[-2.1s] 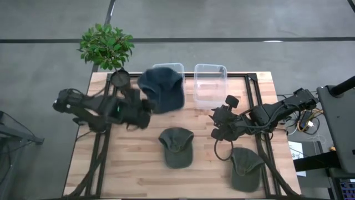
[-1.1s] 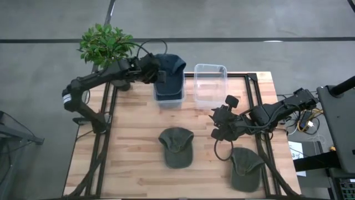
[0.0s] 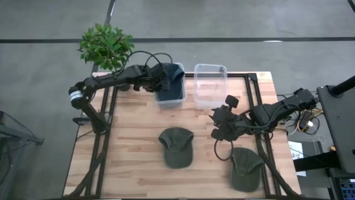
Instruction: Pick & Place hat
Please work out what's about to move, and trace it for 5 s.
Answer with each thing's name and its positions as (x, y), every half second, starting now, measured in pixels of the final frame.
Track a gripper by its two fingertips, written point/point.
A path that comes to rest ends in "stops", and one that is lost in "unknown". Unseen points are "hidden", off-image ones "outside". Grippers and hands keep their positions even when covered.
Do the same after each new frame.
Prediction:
robot's left gripper: (156, 88)/(158, 88) (156, 86)/(158, 86) (157, 74)/(159, 74) (157, 70)/(158, 70) (159, 77)/(160, 77) (161, 81)/(162, 81) (165, 72)/(166, 73) (159, 89)/(160, 90) (148, 121)/(149, 121) (144, 132)/(145, 132) (147, 135)/(148, 136)
robot's right gripper: (209, 115)/(211, 110) (209, 115)/(211, 110) (209, 115)/(211, 111) (209, 115)/(211, 111) (209, 115)/(211, 111) (209, 115)/(211, 111) (209, 117)/(211, 113) (209, 125)/(211, 120) (200, 133)/(202, 129) (200, 142)/(202, 138) (194, 150)/(197, 144)

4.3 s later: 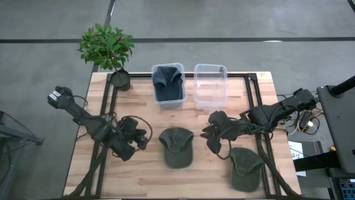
robot's left gripper: (146, 131)/(147, 131) (144, 133)/(145, 133) (151, 140)/(152, 141) (162, 156)/(163, 157) (165, 153)/(166, 153) (161, 151)/(163, 151) (161, 151)/(162, 151) (162, 150)/(163, 150) (160, 149)/(164, 150) (161, 148)/(166, 150) (162, 150)/(167, 151)
robot's right gripper: (201, 136)/(202, 132) (195, 149)/(198, 144) (194, 147)/(196, 140) (207, 140)/(208, 132) (216, 136)/(217, 128) (219, 135)/(220, 127) stops

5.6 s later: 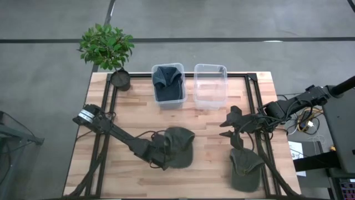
green baseball cap: (179, 147) (177, 132) (158, 126) (154, 127) (165, 133) (169, 150) (180, 128) (184, 107) (184, 100) (183, 99) (181, 95)
robot's left gripper: (168, 149)/(168, 149) (163, 136)/(163, 136) (147, 136)/(147, 136) (146, 134)/(146, 134) (149, 133)/(149, 133) (161, 156)/(161, 156) (173, 136)/(173, 136) (177, 119)/(177, 119) (171, 111)/(171, 111) (170, 109)/(170, 109) (165, 105)/(165, 105)
robot's right gripper: (220, 134)/(220, 127) (220, 134)/(220, 127) (220, 134)/(220, 127) (220, 134)/(220, 127) (220, 134)/(220, 127) (220, 134)/(220, 127) (220, 134)/(220, 127) (215, 135)/(215, 128) (209, 119)/(211, 112) (201, 108)/(205, 101) (200, 111)/(203, 103)

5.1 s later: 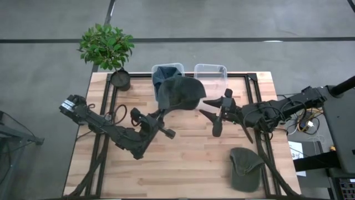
green baseball cap: (181, 94) (185, 96) (188, 98) (194, 101) (208, 117) (230, 127) (230, 115) (213, 88) (208, 77) (209, 80) (208, 84)
robot's left gripper: (165, 105)/(165, 105) (170, 107)/(170, 107) (172, 108)/(173, 109) (167, 109)/(171, 111) (158, 116)/(162, 119) (153, 116)/(156, 119) (152, 115)/(156, 118) (150, 113)/(153, 116) stops
robot's right gripper: (200, 111)/(203, 103) (197, 105)/(201, 98) (199, 102)/(199, 102) (204, 95)/(204, 95) (220, 121)/(220, 121) (245, 128)/(245, 128) (225, 120)/(225, 120) (215, 94)/(215, 94) (221, 80)/(221, 80) (219, 85)/(219, 85) (217, 87)/(219, 87)

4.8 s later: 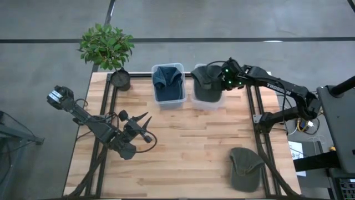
green baseball cap: (246, 169) (246, 169) (246, 169) (246, 169) (246, 169) (246, 169) (246, 169) (246, 169) (246, 168) (235, 166) (213, 154)
robot's left gripper: (148, 113)/(151, 116) (148, 112)/(151, 116) (148, 113)/(151, 116) (149, 114)/(152, 117) (156, 119)/(159, 122) (161, 123)/(164, 127) (163, 125)/(165, 129) stops
robot's right gripper: (217, 87)/(218, 87) (220, 89)/(223, 88) (221, 97)/(223, 96) (242, 136)/(244, 134) (252, 156)/(254, 154) (255, 175)/(258, 173) (239, 181)/(245, 176) (229, 174)/(237, 170) (226, 170)/(233, 167) (228, 168)/(229, 168) (207, 151)/(208, 151)

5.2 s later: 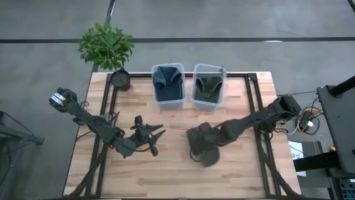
green baseball cap: (204, 147) (201, 147) (201, 147) (201, 147) (201, 147) (203, 146) (218, 142) (239, 146) (220, 123) (210, 94) (215, 72)
robot's right gripper: (199, 145)/(200, 144) (202, 142)/(205, 139) (220, 145)/(225, 141) (213, 148)/(220, 143) (210, 147)/(214, 145) (208, 146)/(208, 146) (217, 144)/(217, 144) (246, 134)/(246, 134) (218, 123)/(218, 123) (218, 96)/(218, 96) (225, 78)/(225, 78)

